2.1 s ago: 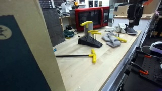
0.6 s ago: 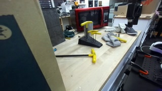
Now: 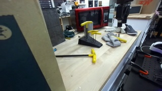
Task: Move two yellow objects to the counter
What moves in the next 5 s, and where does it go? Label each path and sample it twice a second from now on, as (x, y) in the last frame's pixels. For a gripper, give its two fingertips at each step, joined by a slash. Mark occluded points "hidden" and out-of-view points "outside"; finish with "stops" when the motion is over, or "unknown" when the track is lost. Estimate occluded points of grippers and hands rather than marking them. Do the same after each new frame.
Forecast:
gripper: (123, 24)/(119, 27) (113, 19)/(110, 22) (102, 15)/(101, 18) (94, 16)/(96, 18) (94, 17)/(96, 19) (91, 19)/(96, 20) (89, 17)/(96, 17) (87, 19)/(94, 19) (83, 22)/(90, 21) (80, 23)/(88, 21) (81, 20)/(89, 20)

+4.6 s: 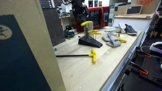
gripper: (80, 22)/(87, 21) (82, 21)/(89, 21) (82, 23)/(89, 23) (81, 23)/(89, 24) (81, 24)/(89, 24) (85, 26)/(88, 26) (86, 26)/(88, 26) (87, 25)/(89, 25) (88, 24)/(90, 25) (88, 26)/(90, 26) (88, 26)/(89, 26)

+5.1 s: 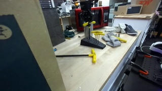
large yellow T-handle hex key: (89, 29) (90, 28) (89, 27) (89, 25) (94, 19) (105, 14) (113, 15) (118, 18) (122, 15) (124, 9) (120, 9)
gripper: (87, 26)/(89, 26) (88, 26)/(90, 26) (88, 25)/(90, 25) (87, 23)/(89, 23) (91, 16)/(93, 16) (103, 11)/(105, 11) (117, 7)/(120, 8) (121, 12)/(124, 13) (122, 13)/(124, 14) (125, 6)/(127, 7) (121, 6)/(122, 7)

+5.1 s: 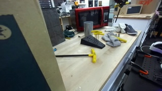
large yellow T-handle hex key: (120, 9) (112, 17) (107, 27) (113, 31) (122, 33) (123, 38) stops
grey cloth: (111, 40) (111, 40) (112, 40) (113, 40) (116, 40) stops
yellow T-handle hex key: (120, 39) (120, 39) (120, 39) (121, 39) (124, 40) stops
gripper: (120, 6)/(121, 8) (111, 15)/(113, 15) (105, 27)/(107, 28) (111, 31)/(113, 32) (119, 29)/(123, 31) (116, 23)/(125, 27) (108, 21)/(116, 25) (100, 22)/(105, 26) (97, 21)/(100, 25) (96, 19)/(94, 19) (96, 14)/(91, 12)

